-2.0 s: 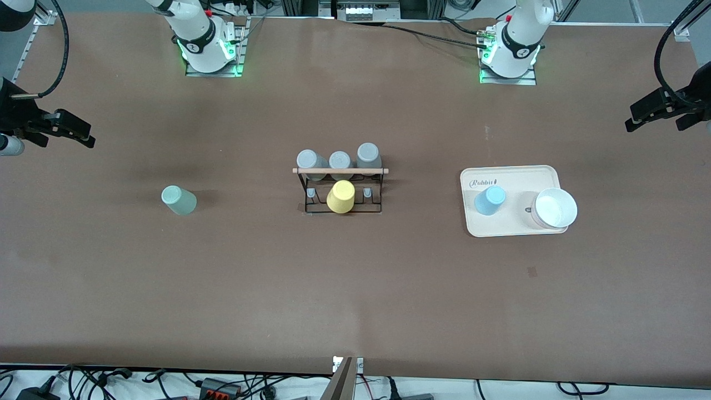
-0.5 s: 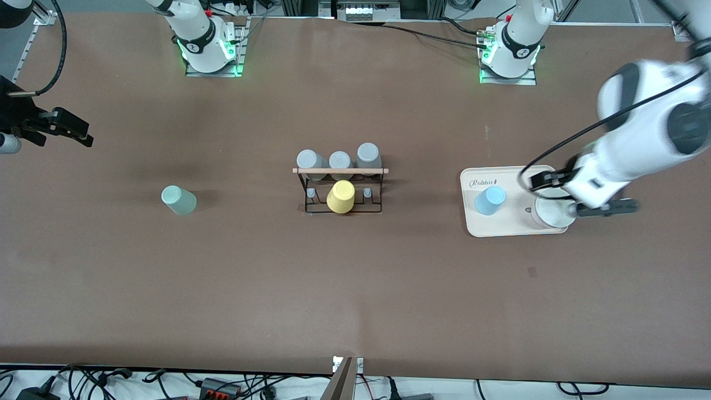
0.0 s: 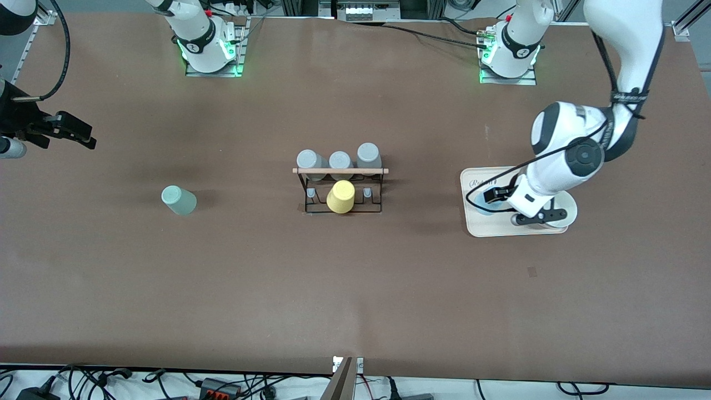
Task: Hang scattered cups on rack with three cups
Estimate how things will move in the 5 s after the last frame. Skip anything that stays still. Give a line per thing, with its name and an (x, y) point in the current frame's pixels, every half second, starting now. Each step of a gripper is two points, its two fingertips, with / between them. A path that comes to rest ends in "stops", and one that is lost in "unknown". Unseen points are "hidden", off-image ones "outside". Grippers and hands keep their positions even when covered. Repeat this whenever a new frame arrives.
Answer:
blue cup: (490, 200) (490, 200) (490, 200) (477, 206) (443, 207) (399, 197) (374, 191) (370, 191) (369, 193) hidden (366, 196)
robot's left gripper: (490, 200)/(520, 196) (483, 197)/(511, 193) (485, 196)/(504, 194) (489, 208)/(510, 203) (441, 202)/(463, 193) (387, 190)/(407, 179) (364, 183)/(383, 172) (361, 186)/(380, 175) (360, 190)/(378, 180) (358, 192)/(378, 181) (360, 197)/(384, 183)
robot's right gripper: (50, 145)/(92, 146) (51, 148)/(94, 149) (72, 175)/(111, 176) (78, 180)/(117, 181) (78, 180)/(117, 181) (79, 180)/(118, 181) (81, 181)/(120, 182) (81, 183)/(119, 183) (81, 183)/(119, 184) (83, 185)/(121, 186) (93, 189)/(129, 190)

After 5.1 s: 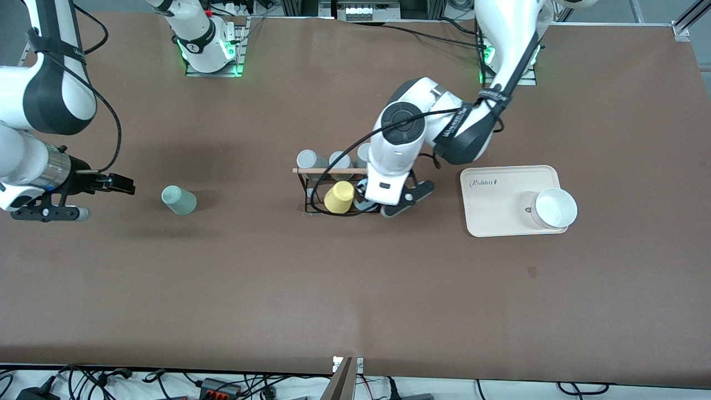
mint green cup: (179, 200) (179, 200) (179, 200) (179, 200) (180, 202) (198, 204) (241, 201) (286, 197) (307, 199) (315, 199) (315, 200)
robot's left gripper: (365, 198)/(390, 183) (431, 215)/(461, 195) (498, 204)/(533, 187) (556, 180)/(596, 169) (610, 137)/(657, 134) (623, 130)/(671, 129) (627, 120)/(676, 119) (625, 123)/(673, 122) stops
robot's right gripper: (95, 190)/(131, 191) (123, 204)/(157, 203) (157, 207)/(188, 207) (158, 202)/(188, 202) (165, 200)/(189, 201) (168, 206)/(189, 205) (218, 200)/(241, 200) (275, 190)/(298, 194) (291, 196)/(313, 201) (302, 194)/(323, 199) (301, 195)/(322, 201)

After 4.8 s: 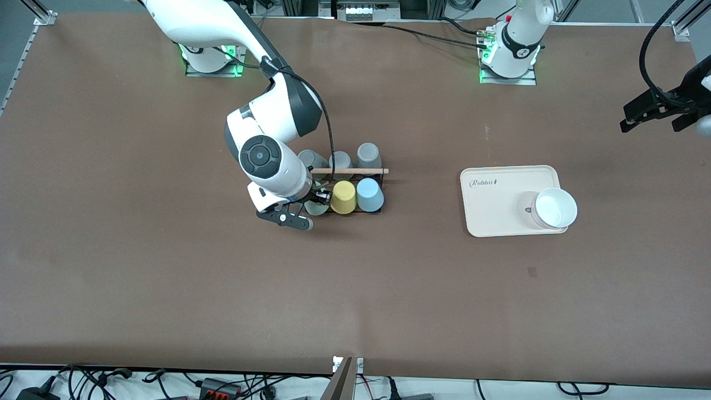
robot's right gripper: (302, 195)/(323, 201) (299, 197)/(321, 202) (302, 196)/(323, 201) (297, 195)/(328, 203) (283, 200)/(314, 210) (201, 217)/(235, 229) (119, 219)/(156, 228) (51, 207)/(91, 213) (25, 197)/(70, 198) (39, 177)/(83, 178) (50, 156)/(92, 157)

